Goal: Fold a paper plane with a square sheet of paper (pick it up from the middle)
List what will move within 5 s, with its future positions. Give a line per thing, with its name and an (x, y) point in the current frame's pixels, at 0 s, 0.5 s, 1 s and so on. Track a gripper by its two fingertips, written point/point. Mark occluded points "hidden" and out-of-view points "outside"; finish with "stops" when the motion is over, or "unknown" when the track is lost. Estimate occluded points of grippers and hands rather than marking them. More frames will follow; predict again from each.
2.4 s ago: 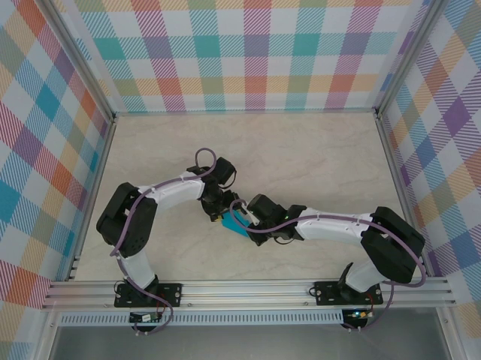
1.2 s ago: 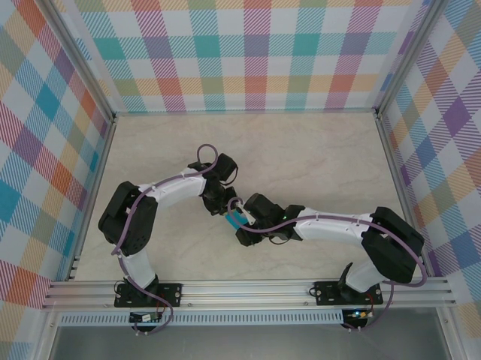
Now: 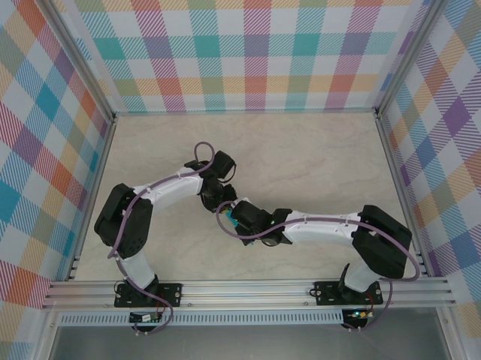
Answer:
blue folded paper: (242, 224) (250, 214) (260, 207) (245, 216) (236, 221) (236, 222) (234, 222) (235, 221) (239, 218) (243, 214) (242, 214)
robot's left gripper: (230, 209)/(233, 208) (220, 194)/(235, 185) (191, 203)/(206, 191) (185, 208)/(200, 194) (190, 209)/(204, 195) (194, 212)/(207, 199) (205, 211)/(220, 198) (210, 211)/(222, 202) (202, 209)/(214, 200) (181, 215)/(188, 207) (220, 218)/(221, 217)
robot's right gripper: (243, 227)/(244, 226) (264, 219)/(264, 218) (275, 211)/(276, 211) (250, 232)/(251, 232) (240, 238)/(241, 238) (241, 235)/(242, 234) (236, 236)/(237, 236) (249, 221)/(250, 221) (270, 212)/(271, 212) (251, 229)/(252, 228) (252, 222)/(254, 221)

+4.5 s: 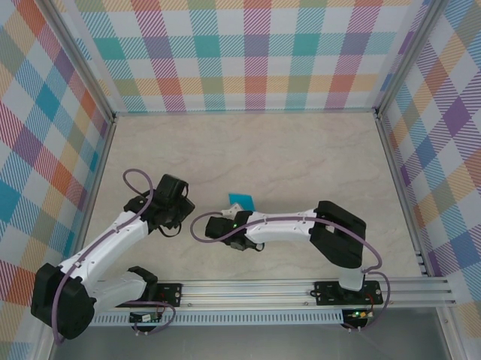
blue folded paper: (243, 214) (242, 214) (243, 220) (244, 221) (244, 220) (247, 215) (251, 211) (247, 214) (246, 216) (248, 217) (254, 219)
robot's left gripper: (181, 215)/(188, 207) (221, 218)/(221, 217) (231, 214)/(231, 214) (228, 217)/(228, 216) (228, 216)/(228, 216) (221, 216)/(222, 216) (212, 213)/(214, 211) (192, 217)/(195, 212) (198, 210)/(203, 205) (214, 210)/(220, 206) (218, 210)/(226, 205)
robot's right gripper: (251, 229)/(252, 228) (252, 222)/(254, 221) (248, 226)/(252, 225) (244, 233)/(259, 228) (244, 237)/(257, 232) (251, 232)/(255, 230) (264, 223)/(266, 222) (250, 238)/(265, 229) (247, 233)/(260, 227) (241, 223)/(245, 223) (254, 230)/(258, 230)

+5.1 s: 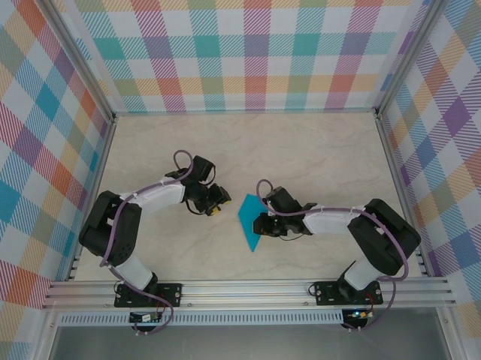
robot's left gripper: (220, 209)/(228, 203) (235, 214)/(243, 209) (244, 212)/(250, 208) (251, 206)/(251, 206) (244, 206)/(244, 206) (244, 206)/(244, 206) (243, 205)/(243, 205) (229, 205)/(238, 199) (229, 203)/(238, 197) (238, 202)/(246, 198) (251, 206)/(258, 203)
robot's right gripper: (254, 230)/(258, 230) (255, 230)/(259, 230) (256, 230)/(259, 230) (256, 230)/(260, 230) (257, 223)/(269, 222) (252, 235)/(264, 229) (259, 229)/(262, 227) (262, 232)/(263, 232) stops

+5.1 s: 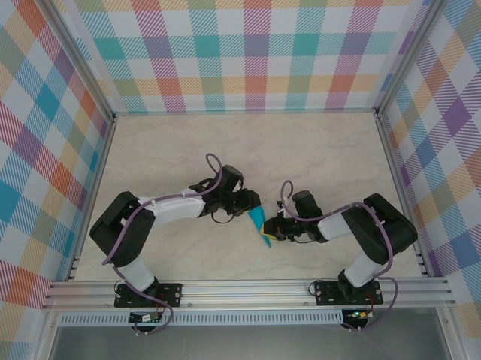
robot's left gripper: (253, 208)/(259, 204) (257, 207)/(264, 204) (259, 211)/(267, 208) stops
robot's right gripper: (260, 231)/(261, 232) (261, 228)/(262, 229) (262, 228)/(263, 230) (265, 229)/(271, 233) (265, 225)/(275, 229) (263, 228)/(273, 231) (264, 231)/(271, 233) (265, 231)/(272, 233) (263, 227)/(266, 228) (259, 222)/(262, 223) (261, 227)/(263, 227)

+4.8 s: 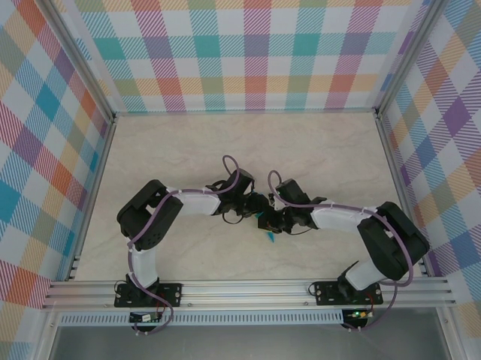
blue folded paper: (263, 215) (263, 216) (261, 214) (260, 214) (258, 215) (256, 216) (253, 215) (253, 196) (253, 191) stops
robot's left gripper: (261, 211)/(268, 209) (261, 212)/(268, 210) (251, 199)/(258, 197) (241, 187)/(247, 183) (239, 177)/(251, 172) (234, 192)/(247, 188) (225, 192)/(239, 187) (190, 192)/(205, 186) (161, 198)/(181, 189) (126, 198)/(153, 188) (145, 184)/(171, 179)
robot's right gripper: (258, 226)/(259, 227) (262, 229)/(264, 230) (262, 230)/(263, 230) (261, 229)/(263, 230) (273, 202)/(280, 206) (261, 218)/(272, 221) (257, 225)/(258, 225) (253, 195)/(255, 195) (250, 188)/(267, 187) (325, 185)/(348, 187) (321, 178)/(343, 179)

